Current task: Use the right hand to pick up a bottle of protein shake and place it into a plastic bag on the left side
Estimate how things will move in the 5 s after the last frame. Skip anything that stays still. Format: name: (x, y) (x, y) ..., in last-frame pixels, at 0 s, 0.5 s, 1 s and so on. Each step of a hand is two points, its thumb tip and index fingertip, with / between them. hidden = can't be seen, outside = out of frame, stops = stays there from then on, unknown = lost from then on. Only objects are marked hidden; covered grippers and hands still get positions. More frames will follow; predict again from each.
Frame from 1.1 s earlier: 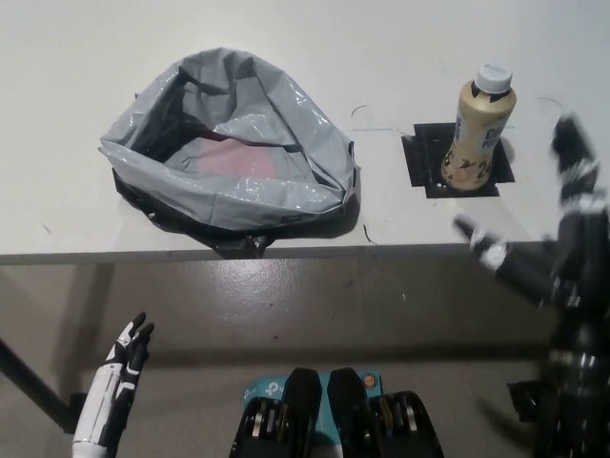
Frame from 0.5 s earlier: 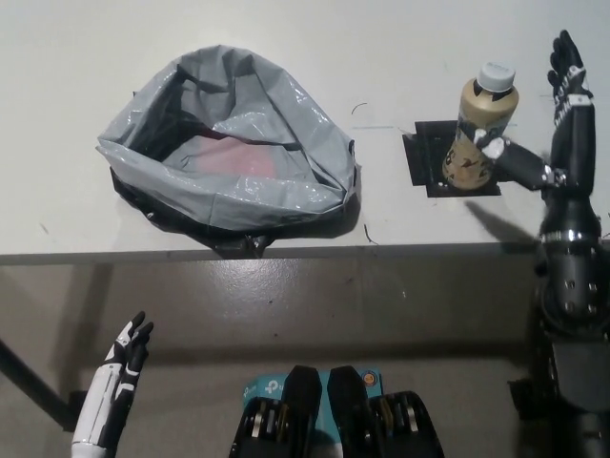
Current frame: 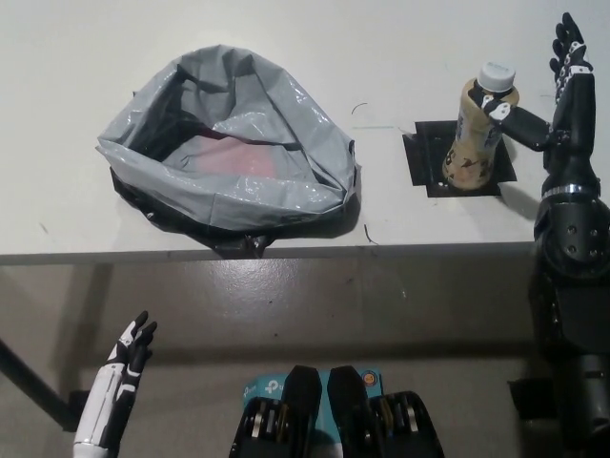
tan protein shake bottle with white cap: (479, 132) (479, 132) (476, 129) (487, 119) (518, 69) (401, 25) (281, 42) (246, 100) (241, 144) (234, 153) (234, 153)
left robot hand: (146, 312)/(155, 323) (149, 312)/(159, 323) (152, 311)/(162, 321) (152, 301)/(161, 312) (152, 291)/(162, 302) (155, 293)/(166, 305) (160, 293)/(170, 305) (164, 288)/(173, 299) (169, 281)/(178, 292) (173, 275)/(183, 287) (173, 277)/(182, 289)
right robot hand: (472, 91)/(567, 14) (452, 114)/(539, 38) (444, 139)/(507, 63) (461, 122)/(513, 78) (494, 50)/(531, 47) (364, 13)/(407, 10) (255, 56)/(277, 10) (230, 128)/(236, 50) (215, 162)/(222, 74) (188, 139)/(189, 28) (241, 168)/(250, 43)

